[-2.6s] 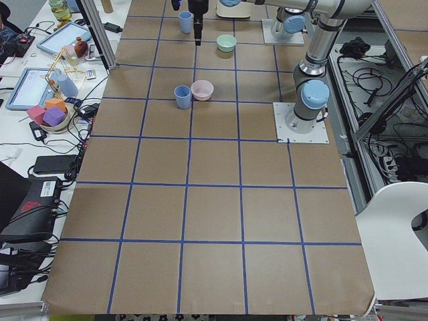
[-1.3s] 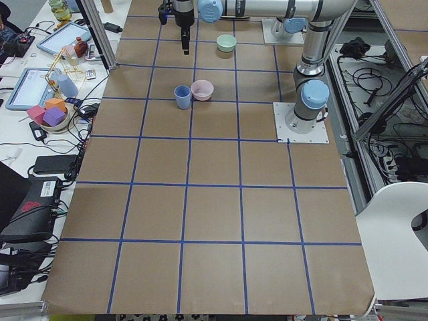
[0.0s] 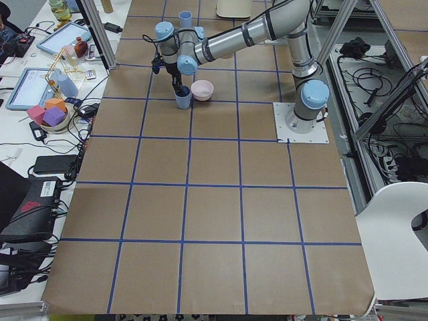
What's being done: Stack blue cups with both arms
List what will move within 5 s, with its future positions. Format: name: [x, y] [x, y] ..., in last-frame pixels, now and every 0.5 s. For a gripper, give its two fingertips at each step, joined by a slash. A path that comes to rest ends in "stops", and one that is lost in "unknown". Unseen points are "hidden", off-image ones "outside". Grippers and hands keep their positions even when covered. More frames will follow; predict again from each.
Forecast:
blue cup: [183, 97] [176, 84] [170, 72] [175, 65] [186, 60] [190, 59] stops
right gripper: [179, 96]/[180, 92] [174, 82]/[174, 78] [169, 68]/[169, 65] [174, 60]/[174, 58] [184, 54]/[184, 52] [188, 47]/[188, 45] [190, 39]/[190, 36] [195, 40]/[195, 38] [200, 42]/[200, 39] [205, 44]/[205, 41] [204, 44]/[204, 41]

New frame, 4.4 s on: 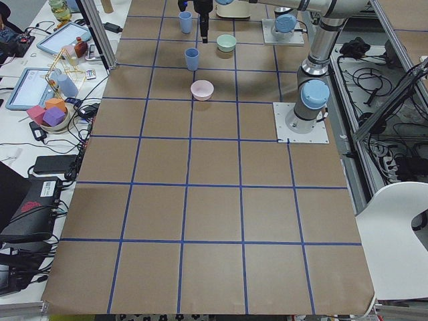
blue cup: [185, 22] [185, 22] [185, 20] [184, 19] [184, 17] [187, 27] [189, 37] [190, 43] [191, 48] [192, 52] [192, 52]
left gripper: outside [187, 16]/[187, 13] [186, 15]/[186, 12] [185, 13]/[185, 11] [184, 11]/[184, 9] [187, 21]/[187, 19] [190, 31]/[190, 29] [191, 36]/[191, 33] [191, 39]/[191, 36] [190, 39]/[190, 36] [185, 17]/[185, 14]

